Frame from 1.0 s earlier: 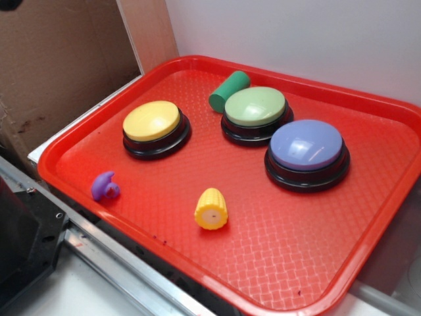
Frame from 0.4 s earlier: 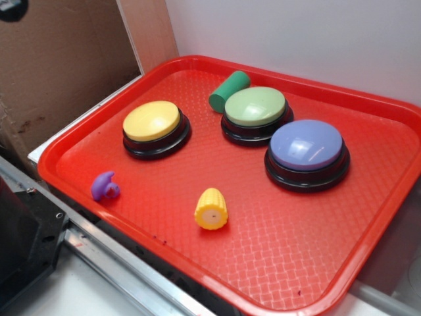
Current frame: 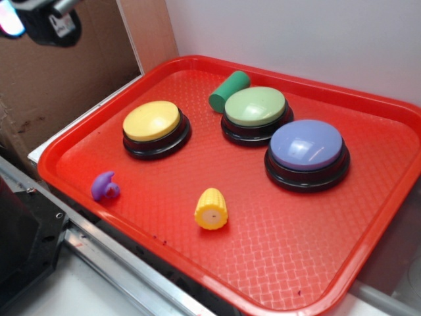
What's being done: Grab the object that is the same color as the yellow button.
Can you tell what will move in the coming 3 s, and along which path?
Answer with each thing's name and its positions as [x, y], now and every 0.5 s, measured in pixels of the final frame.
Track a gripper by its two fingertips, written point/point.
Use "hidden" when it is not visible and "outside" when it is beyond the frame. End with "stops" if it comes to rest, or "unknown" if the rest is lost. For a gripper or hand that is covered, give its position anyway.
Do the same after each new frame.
yellow toy corn piece: [211, 209] [211, 209] [211, 209] [211, 209] [200, 193] [171, 152] [153, 128]
robot's right gripper: [31, 36]/[74, 40] [106, 114]/[158, 113] [161, 170]/[217, 170] [192, 204]/[247, 208] [200, 208]/[248, 211] [182, 176]/[220, 180] [137, 90]/[171, 95]

